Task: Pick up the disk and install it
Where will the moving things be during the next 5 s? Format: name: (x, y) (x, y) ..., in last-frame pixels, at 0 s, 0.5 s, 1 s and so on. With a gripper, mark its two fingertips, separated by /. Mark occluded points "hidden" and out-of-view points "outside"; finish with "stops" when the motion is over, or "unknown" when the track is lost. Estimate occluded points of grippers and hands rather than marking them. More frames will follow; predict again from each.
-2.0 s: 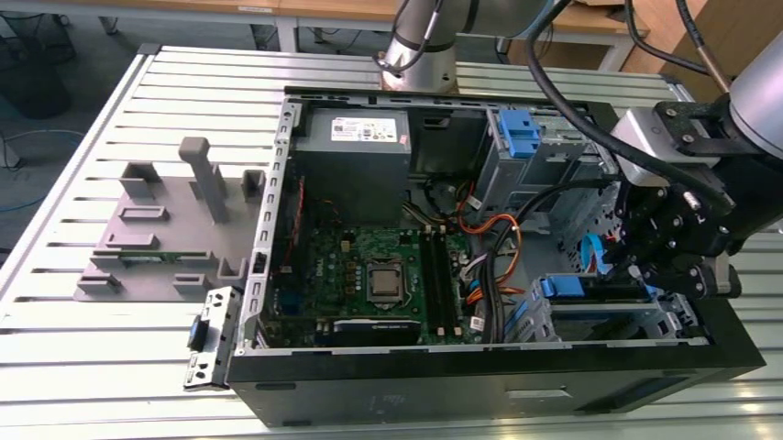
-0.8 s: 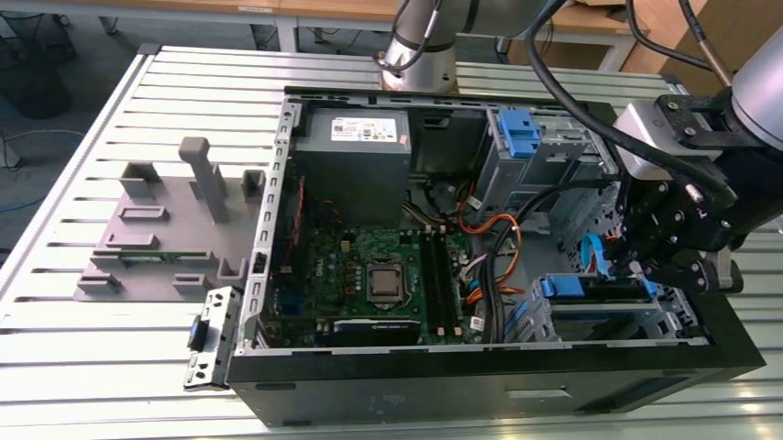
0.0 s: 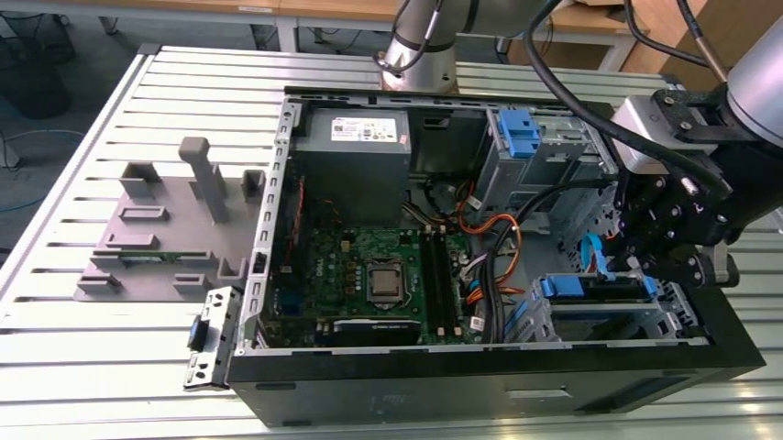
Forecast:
gripper: (604, 256)/(609, 269) (604, 255)/(609, 268) (605, 254)/(611, 267) (605, 254)/(611, 267) (609, 254)/(614, 267) (613, 253)/(618, 266) (615, 250)/(621, 263) (616, 250)/(621, 263) (614, 246)/(622, 266) (612, 239)/(620, 259) (621, 237)/(629, 256)

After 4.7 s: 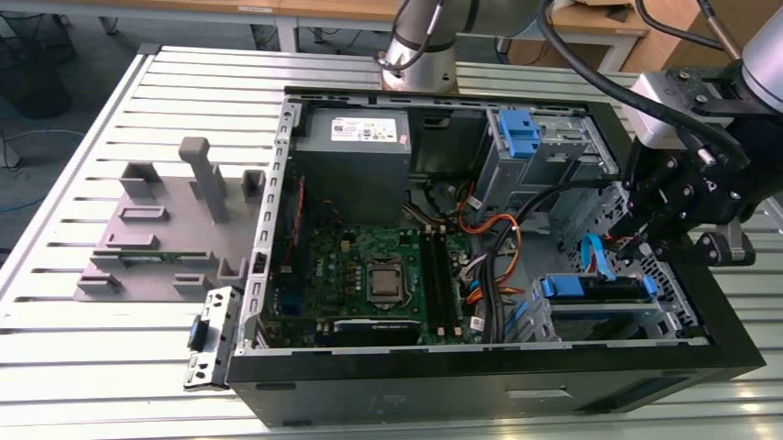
gripper: (613, 237)/(621, 256) (625, 237)/(633, 257) (632, 239)/(640, 258) (634, 238)/(642, 257) (633, 236)/(641, 255) (635, 235)/(643, 254) (635, 237)/(642, 255) (635, 237)/(642, 255) (635, 237)/(642, 255) (631, 237)/(639, 256) (626, 238)/(633, 257)

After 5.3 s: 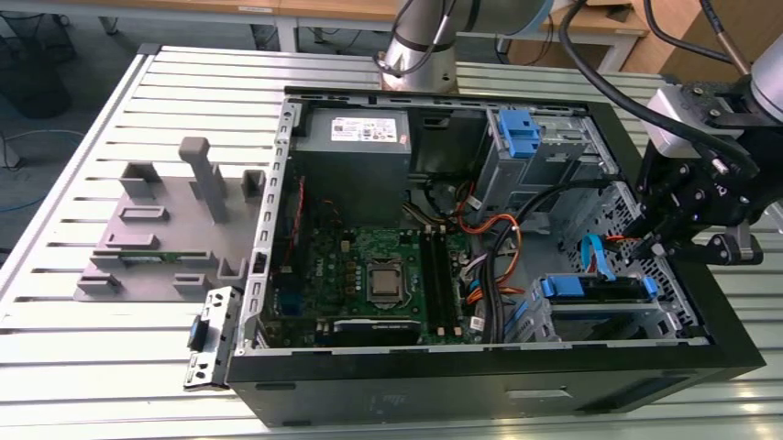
gripper: (626, 238)/(633, 257) (626, 238)/(633, 257) (627, 242)/(632, 253) (620, 242)/(625, 253) (619, 244)/(624, 255) (622, 251)/(626, 262) (621, 256)/(626, 268) (620, 261)/(625, 273) (622, 268)/(627, 280) stops

